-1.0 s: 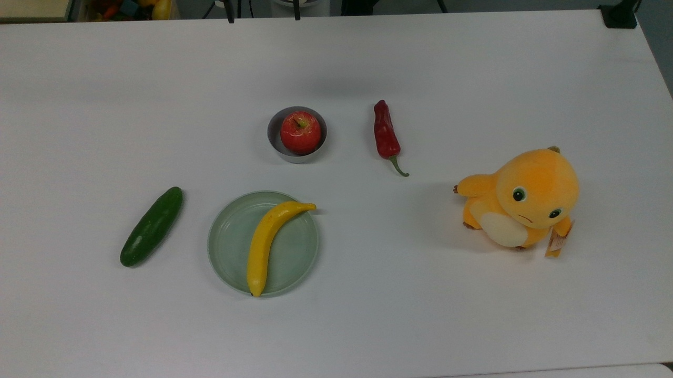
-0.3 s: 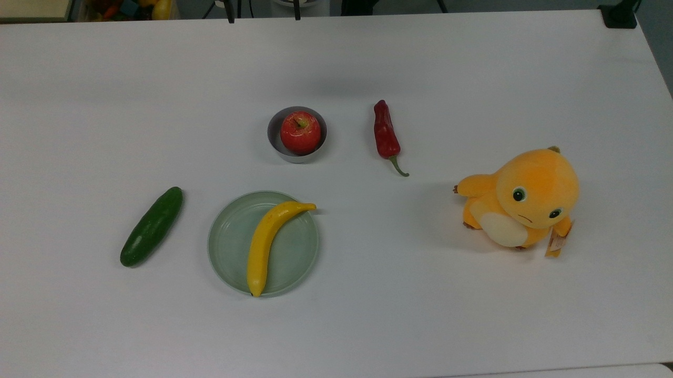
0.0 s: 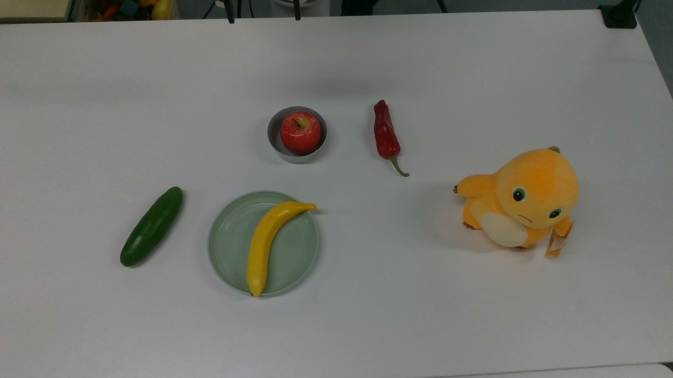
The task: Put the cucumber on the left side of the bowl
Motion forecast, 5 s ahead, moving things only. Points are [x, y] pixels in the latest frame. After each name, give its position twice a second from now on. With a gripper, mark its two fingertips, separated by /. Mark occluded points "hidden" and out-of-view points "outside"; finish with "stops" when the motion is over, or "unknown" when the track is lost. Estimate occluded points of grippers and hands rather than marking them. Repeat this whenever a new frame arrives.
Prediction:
green cucumber: [153, 227] [153, 227] [153, 227] [153, 227] [153, 227] [153, 227] [153, 227] [153, 227] [152, 227] [144, 227] [137, 203]
gripper: [234, 20]/[293, 18] [234, 21]/[294, 18] [235, 24]/[293, 21] [224, 20]/[281, 19] [183, 65]/[237, 69] [140, 119]/[191, 128] [124, 175]/[171, 186] [125, 207]/[170, 219] [129, 214]/[170, 225] [138, 221]/[161, 228] [125, 195]/[150, 202]

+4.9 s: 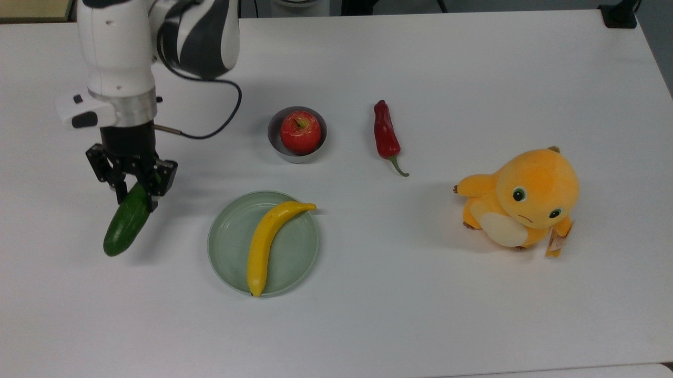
green cucumber: [131, 214] [160, 153] [245, 115] [319, 96] [354, 109] [349, 128] [344, 136] stops
gripper: [124, 205]/[149, 212] [148, 139]/[177, 145] [222, 87]/[252, 88] [313, 90]/[341, 86] [348, 110]/[373, 105] [340, 128]/[364, 124] [336, 134]/[360, 131] [332, 134]/[355, 132] [324, 133]/[358, 132] [315, 108]/[357, 110] [287, 29]/[341, 37]

